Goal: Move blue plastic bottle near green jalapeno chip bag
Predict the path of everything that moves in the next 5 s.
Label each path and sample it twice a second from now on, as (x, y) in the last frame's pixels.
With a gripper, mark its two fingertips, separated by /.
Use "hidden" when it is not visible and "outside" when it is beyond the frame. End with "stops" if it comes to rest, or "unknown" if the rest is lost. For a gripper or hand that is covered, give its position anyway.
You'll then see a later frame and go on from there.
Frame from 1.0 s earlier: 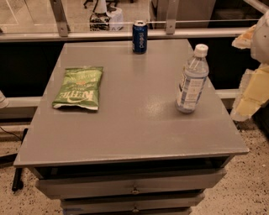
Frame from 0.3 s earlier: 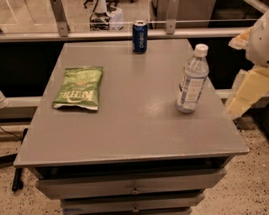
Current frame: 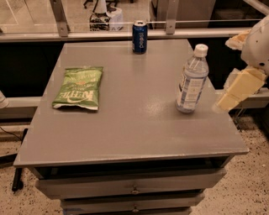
clear plastic bottle with blue label: (192, 80) (192, 80) (192, 80) (191, 78) (188, 73) (178, 65) (167, 63) (150, 61) (128, 60) (118, 59) (112, 59)
robot gripper with yellow fingers: (216, 109)/(227, 43) (200, 103)/(220, 49) (187, 98)/(210, 56) (179, 89)/(198, 62) (176, 77)/(187, 63) (166, 71)/(178, 55) (155, 69)/(166, 54) (138, 66)/(149, 52) (117, 64)/(126, 50) (107, 63)/(116, 50) (100, 63)/(109, 50)

